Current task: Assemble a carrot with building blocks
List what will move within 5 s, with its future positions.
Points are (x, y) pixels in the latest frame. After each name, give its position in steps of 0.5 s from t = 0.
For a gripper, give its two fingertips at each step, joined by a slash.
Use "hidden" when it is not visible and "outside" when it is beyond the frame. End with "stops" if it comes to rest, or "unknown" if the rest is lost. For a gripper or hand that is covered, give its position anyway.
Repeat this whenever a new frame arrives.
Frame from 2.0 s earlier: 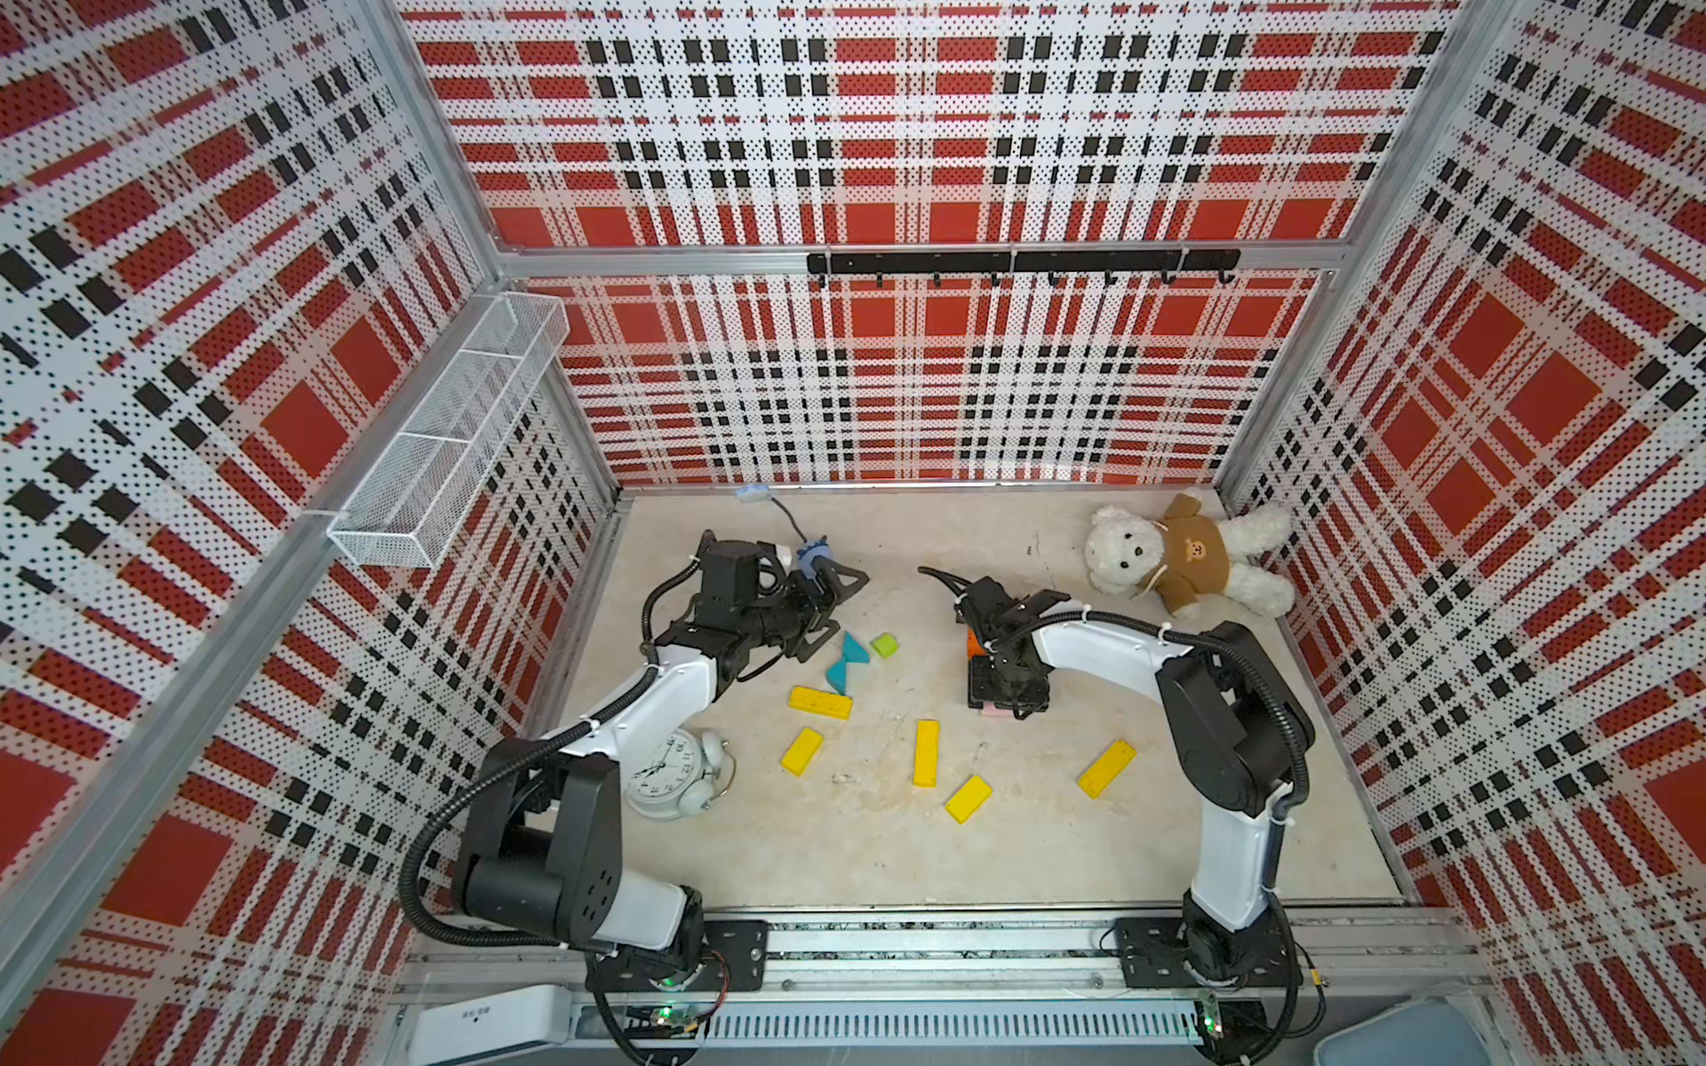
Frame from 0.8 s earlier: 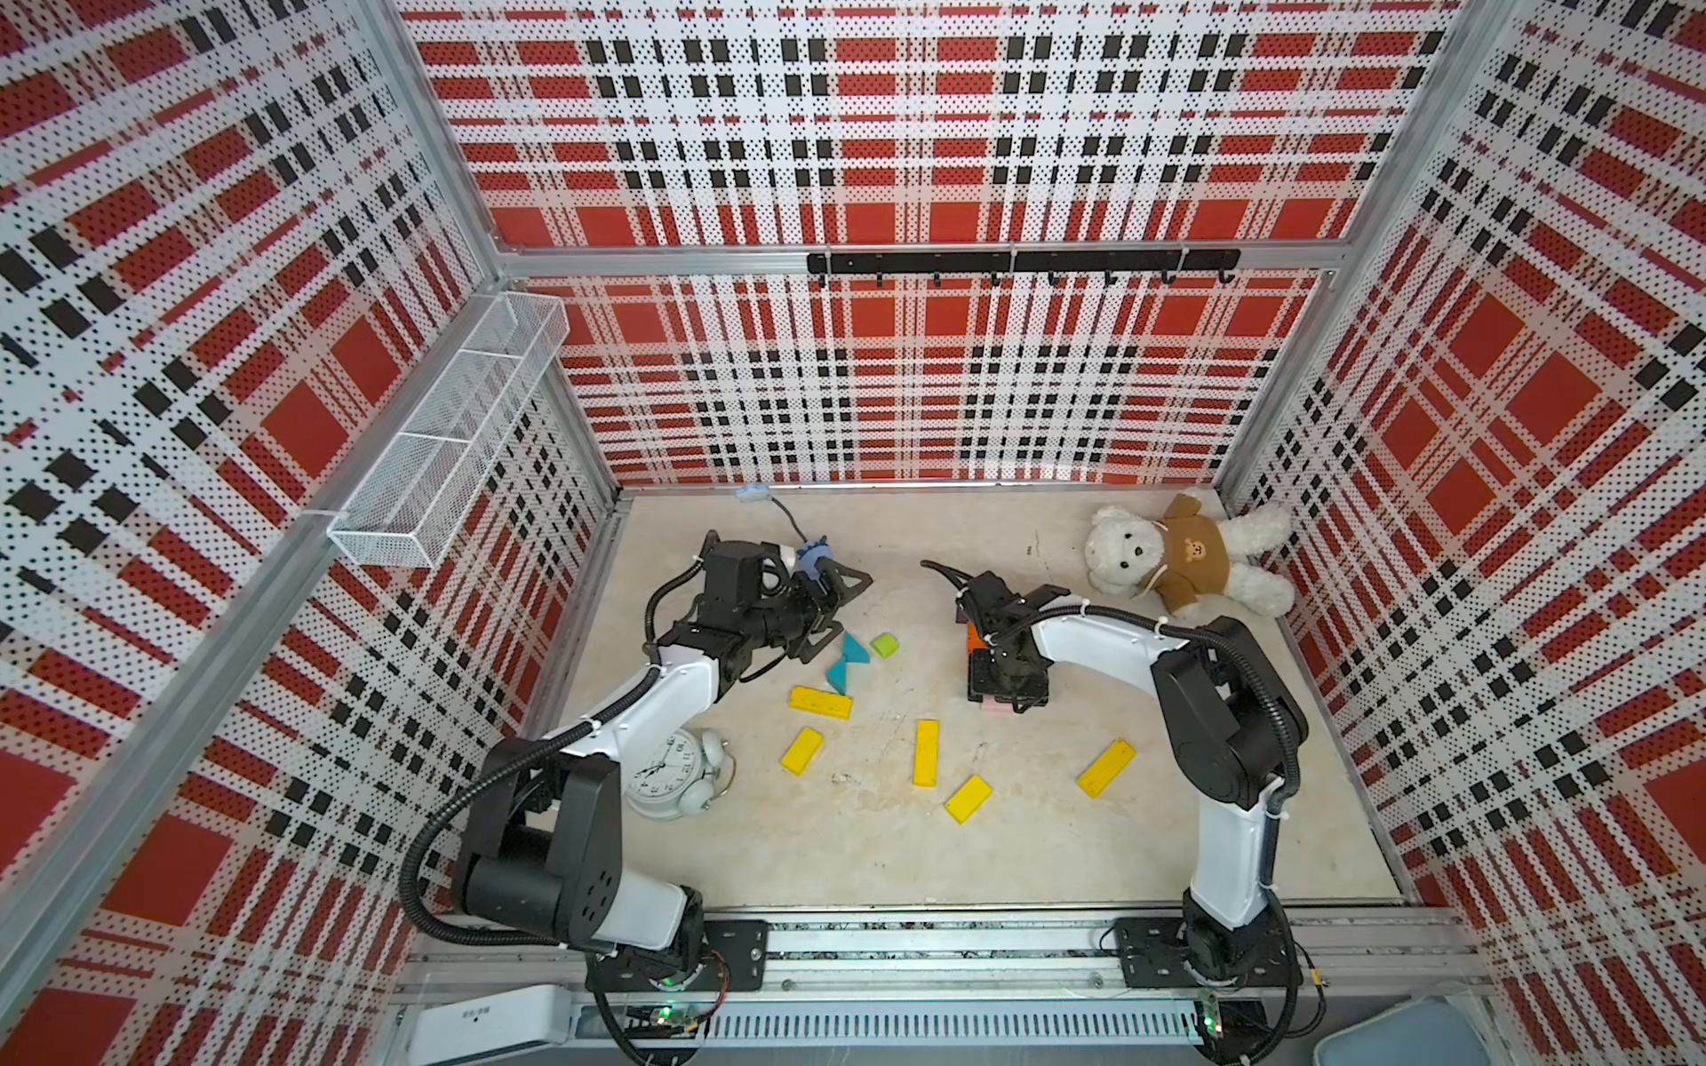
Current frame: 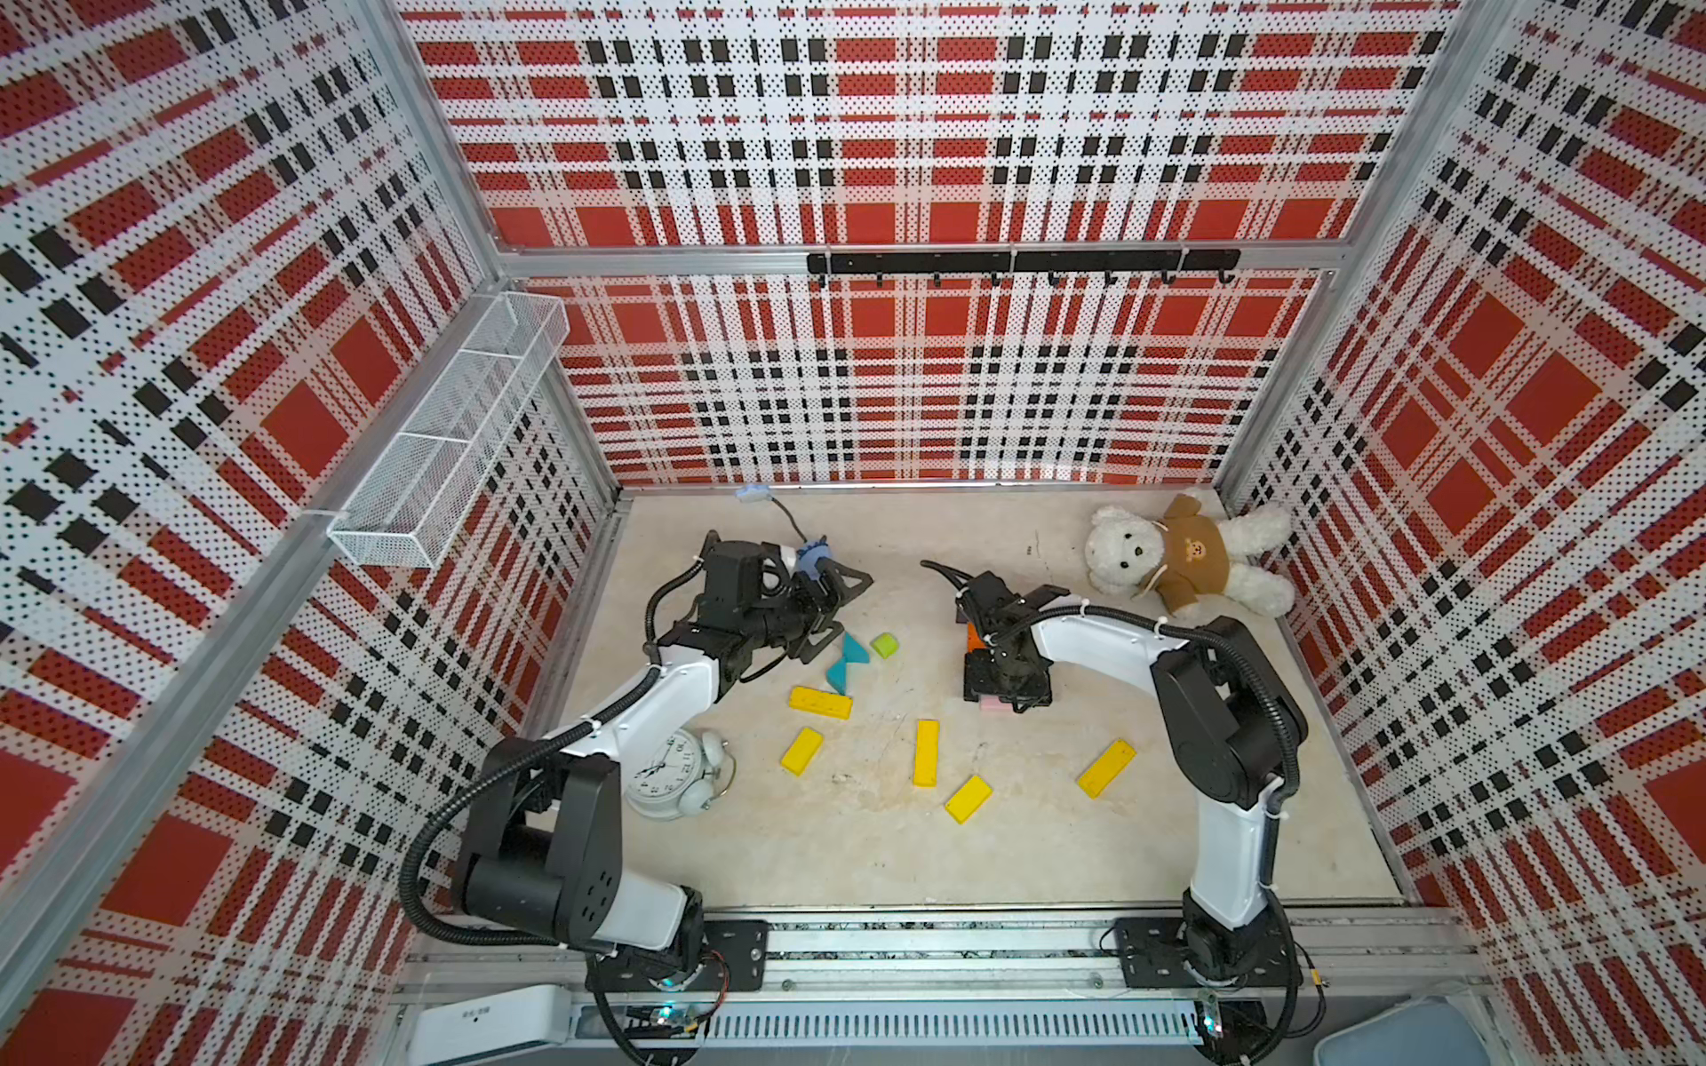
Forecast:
robot's left gripper: (844, 626)/(872, 580) (836, 623)/(863, 576) (783, 611)/(804, 560) (772, 610)/(792, 558) stops
robot's right gripper: (975, 696)/(1023, 700) (966, 675)/(1014, 675) (881, 641)/(913, 633) (829, 642)/(859, 629) (833, 649)/(853, 640) (843, 657)/(860, 648) (850, 660)/(863, 652) (837, 628)/(848, 618) (844, 641)/(853, 631) (857, 647)/(866, 636) (855, 653)/(876, 631)

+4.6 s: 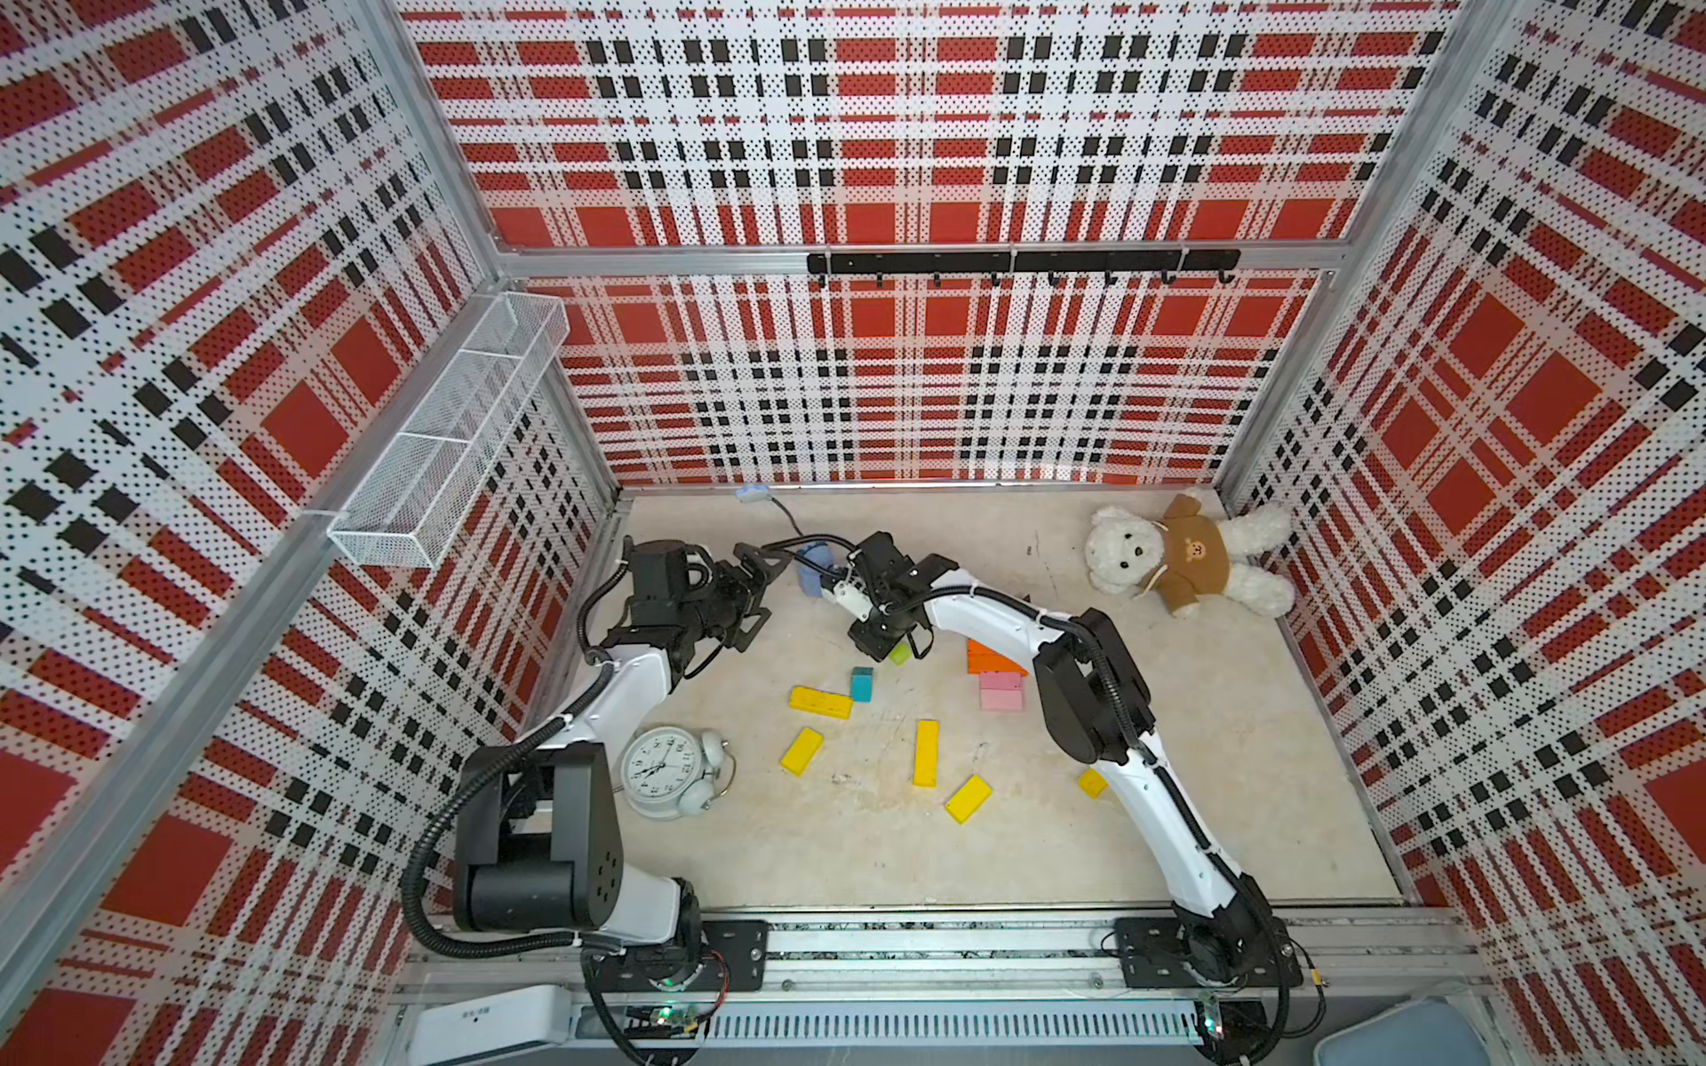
robot's right gripper: (861, 647)/(870, 635) (855, 652)/(880, 628) (872, 655)/(899, 630) (856, 659)/(883, 636) (857, 658)/(885, 635) (881, 668)/(911, 646) (887, 664)/(917, 644) (904, 659)/(930, 642) (901, 658)/(919, 647) stops

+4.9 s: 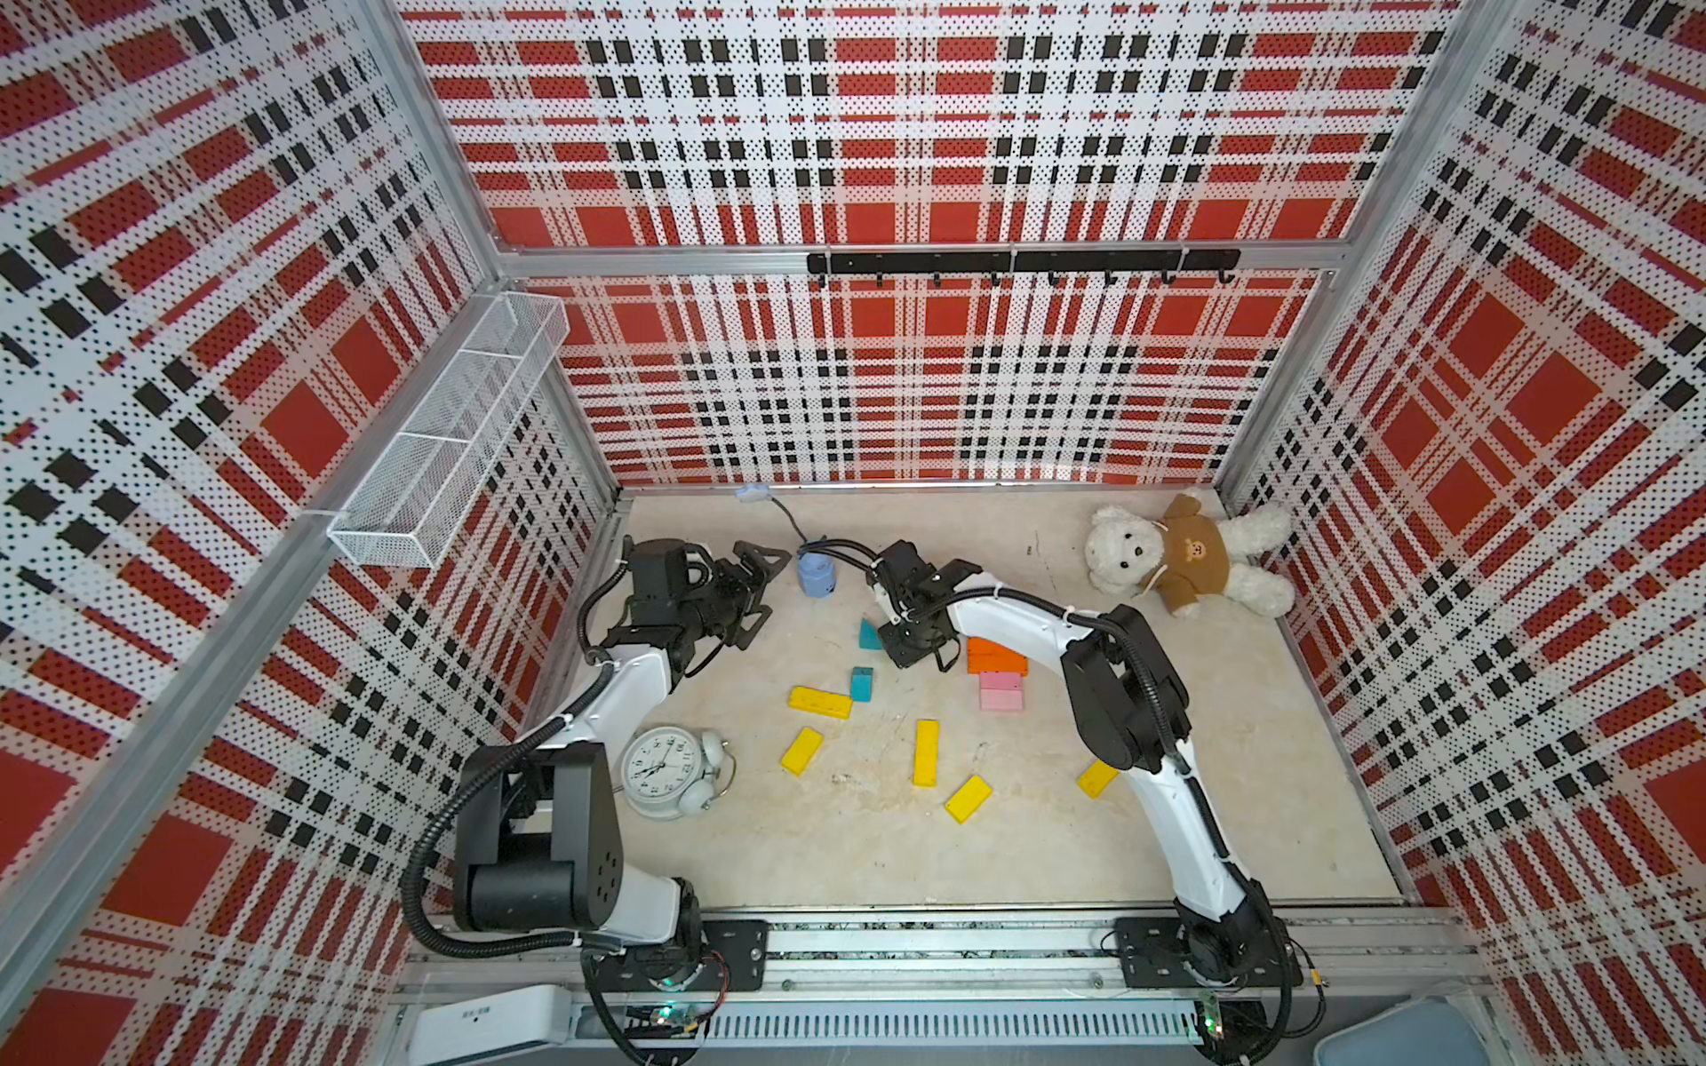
teal triangular block: (861, 685) (861, 685) (861, 685) (861, 685) (861, 685) (862, 686) (863, 687) (871, 689) (889, 692) stops
robot's left gripper: (771, 608)/(789, 555) (771, 608)/(789, 556) (770, 608)/(789, 555) (768, 608)/(786, 555) (737, 613)/(750, 558) (739, 614)/(753, 558) (741, 614)/(754, 558) (743, 613)/(757, 557) (746, 613)/(759, 558) (757, 613)/(772, 559) (764, 614)/(780, 560)
robot's right gripper: (896, 654)/(911, 645) (892, 656)/(914, 642) (912, 637)/(931, 627) (919, 636)/(938, 627) (854, 669)/(888, 660) (847, 677)/(879, 675) (848, 672)/(877, 670) (853, 677)/(874, 676) (872, 684)/(891, 683) (906, 676)/(921, 680) (885, 672)/(899, 678)

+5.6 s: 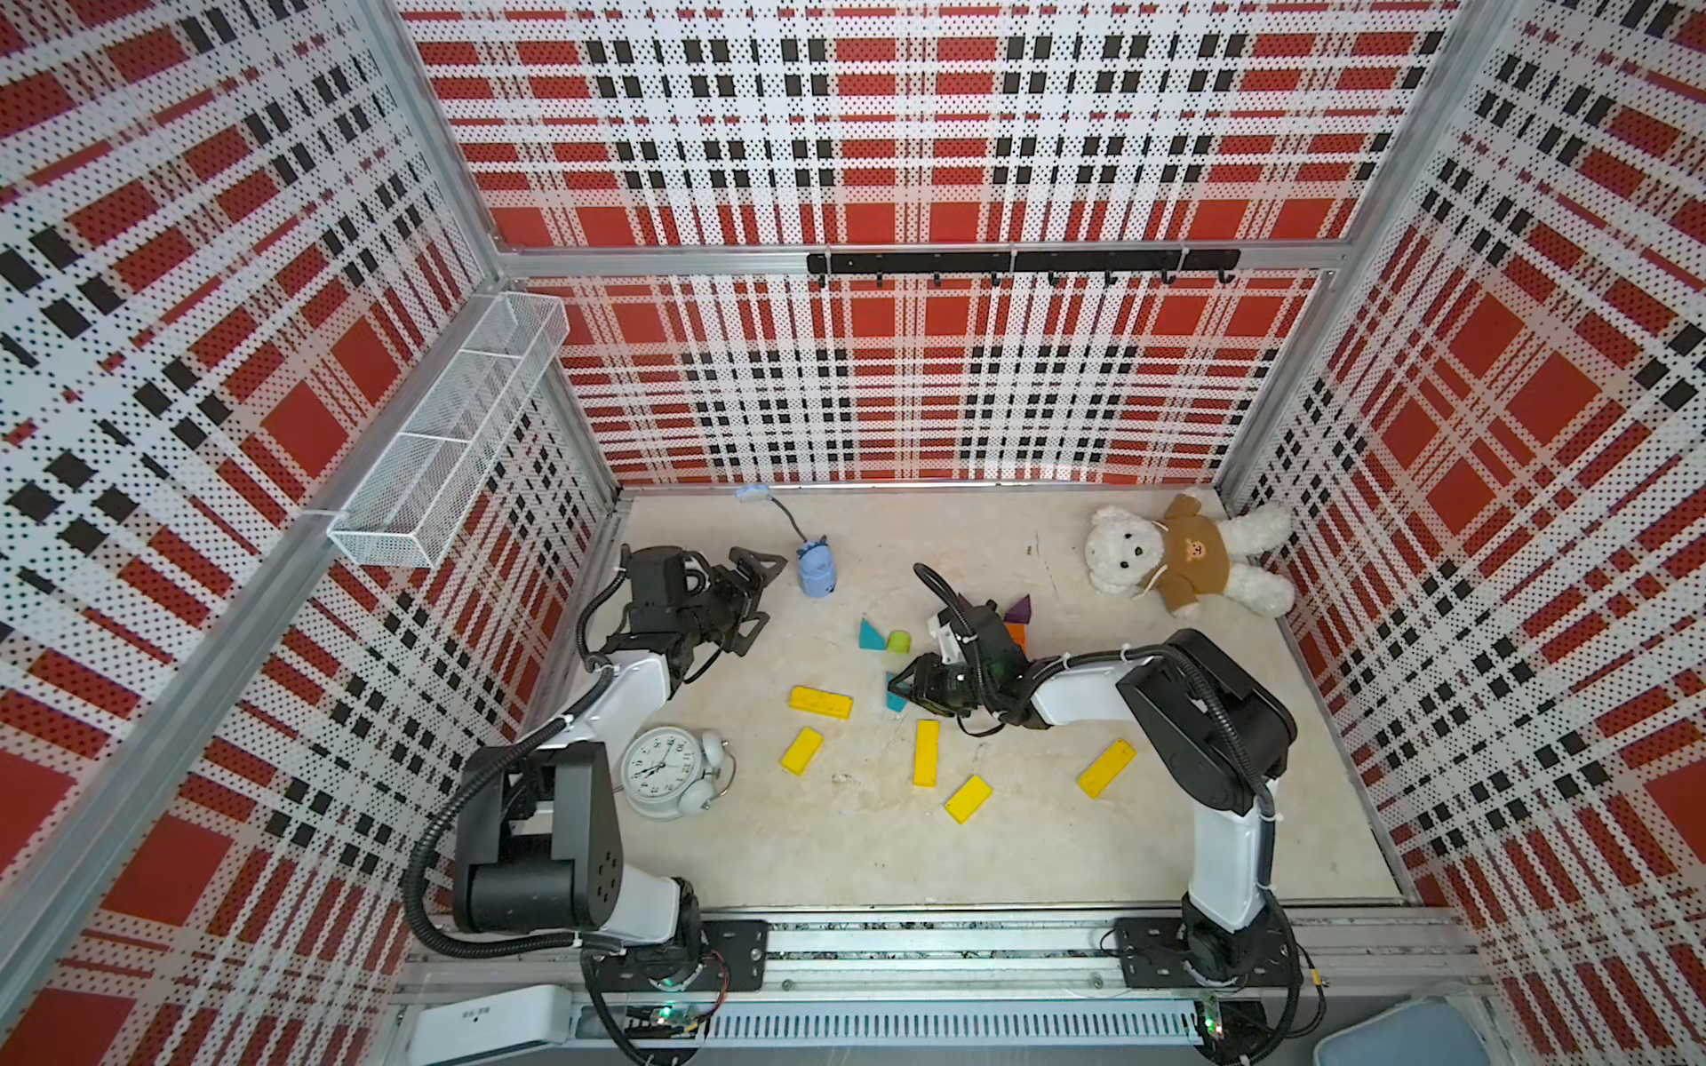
robot's left gripper: (768, 614)/(786, 561) (773, 615)/(791, 562) (777, 615)/(795, 563) (777, 615)/(796, 563) (777, 615)/(796, 563) (777, 615)/(796, 563) (777, 615)/(796, 563) (777, 615)/(796, 563) (777, 615)/(796, 563) (778, 615)/(797, 563) (804, 623)/(826, 573)
robot's right gripper: (891, 686)/(907, 693) (898, 683)/(916, 691) (905, 683)/(923, 691) (919, 679)/(942, 680) (910, 704)/(936, 690) (902, 700)/(928, 684) (878, 700)/(910, 681) (882, 704)/(912, 687) (884, 699)/(909, 685) (888, 693)/(913, 682) (917, 651)/(944, 647)

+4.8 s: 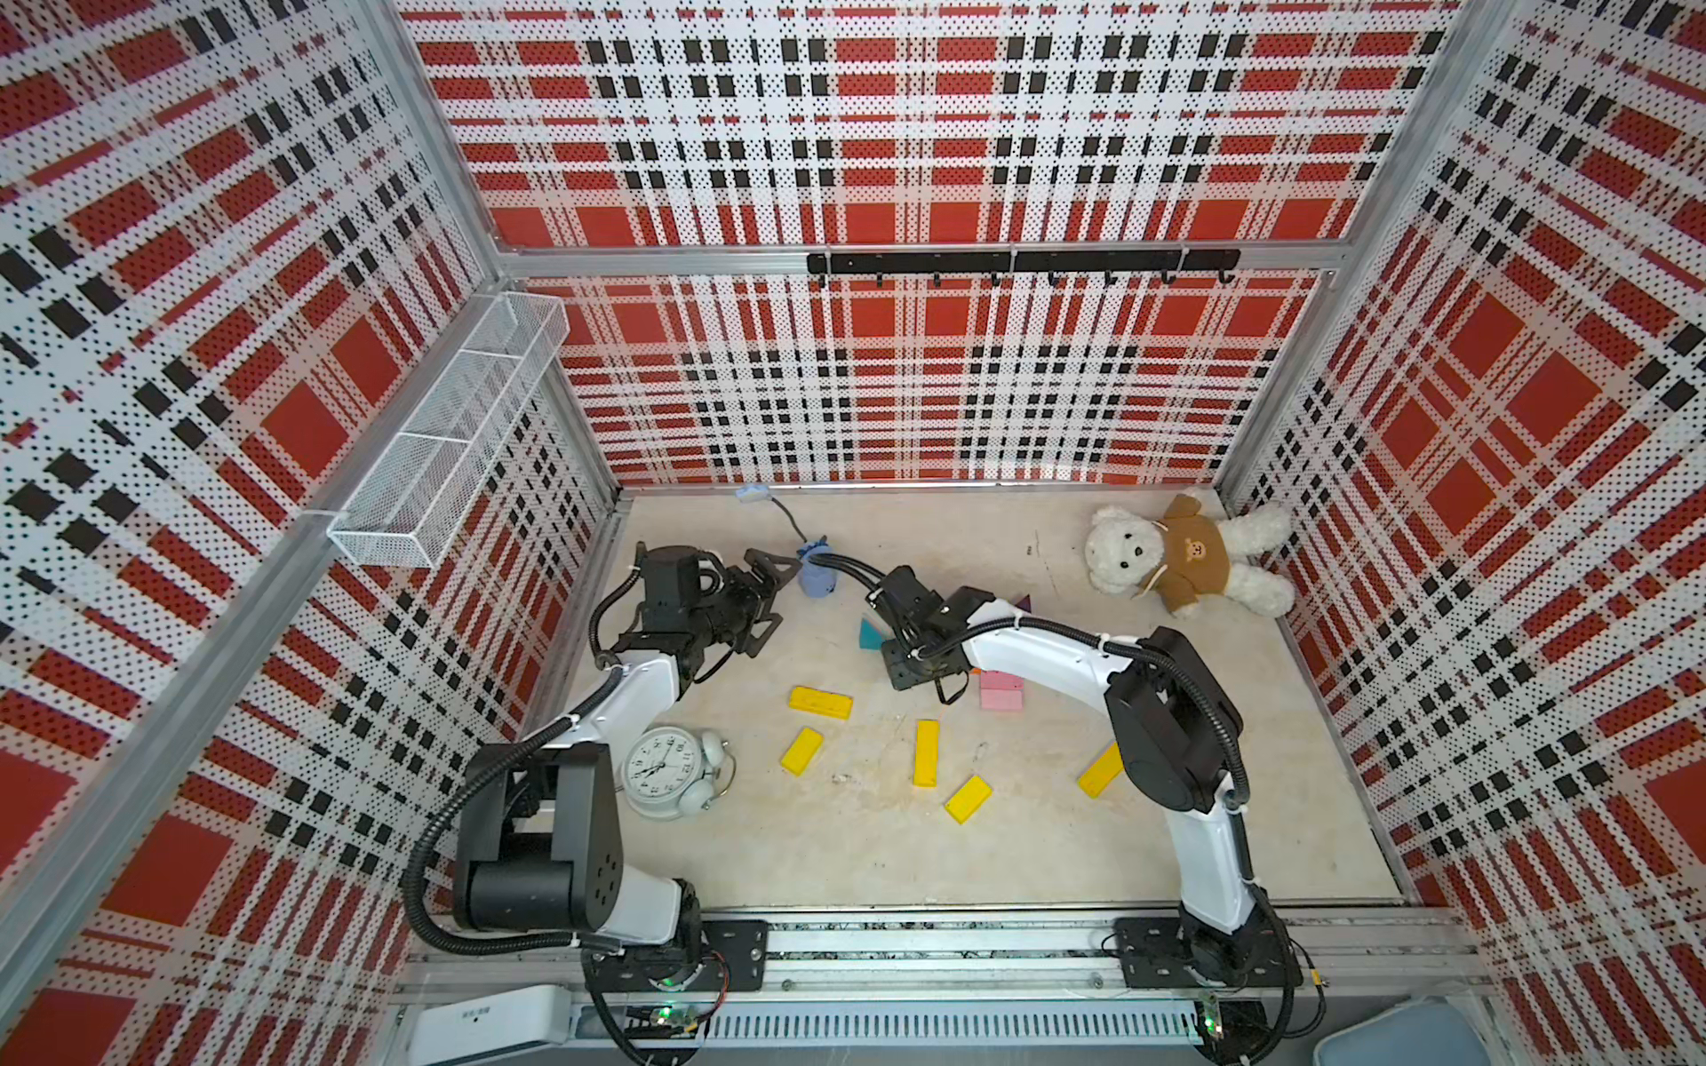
robot's left gripper: (782, 616)/(801, 564) (832, 637)/(858, 589) (831, 637)/(856, 588) (831, 637)/(856, 588) (831, 637)/(856, 588) (830, 637)/(856, 588) (826, 635)/(852, 586) (780, 616)/(813, 574) (738, 699)/(775, 653) stops
robot's right gripper: (899, 670)/(925, 662) (916, 637)/(942, 635) (909, 644)/(935, 642) (909, 644)/(937, 642) (909, 644)/(938, 643) (905, 643)/(937, 641) (912, 632)/(945, 631) (943, 720)/(987, 694) (935, 804)/(974, 750) (905, 748)/(944, 698) (901, 743)/(944, 698)

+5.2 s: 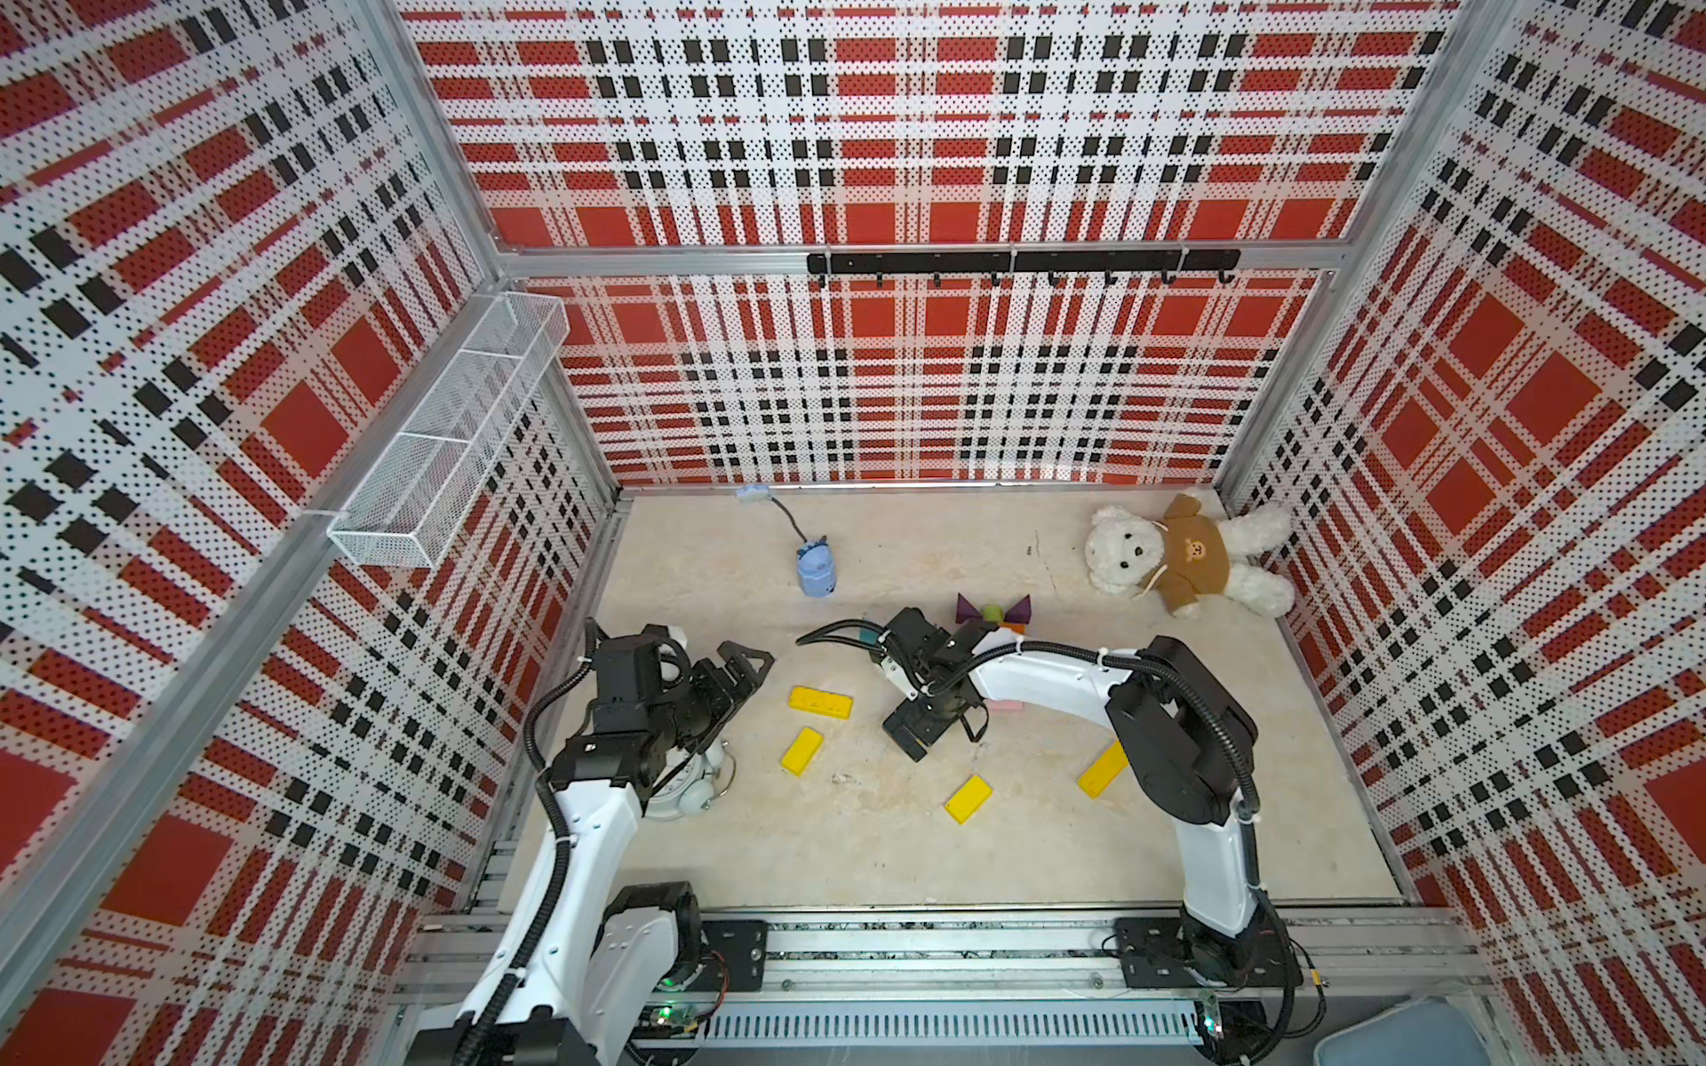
robot's right gripper: (902, 747)/(945, 702) (903, 739)/(950, 707) (870, 683)/(926, 675) (875, 670)/(931, 671) (873, 664)/(928, 667) (866, 661)/(926, 667) (870, 664)/(928, 666) (891, 680)/(934, 677) stops

